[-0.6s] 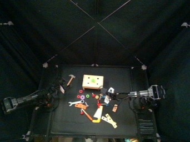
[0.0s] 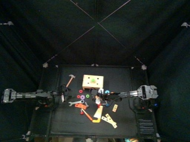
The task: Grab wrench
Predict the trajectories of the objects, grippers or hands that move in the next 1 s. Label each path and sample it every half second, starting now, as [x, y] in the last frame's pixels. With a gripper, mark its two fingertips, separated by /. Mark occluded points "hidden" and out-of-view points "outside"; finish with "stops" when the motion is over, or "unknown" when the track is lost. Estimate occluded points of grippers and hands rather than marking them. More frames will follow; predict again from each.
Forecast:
robot's left gripper: [73, 90]/[74, 96] [73, 97]/[74, 103] [74, 100]/[74, 107]

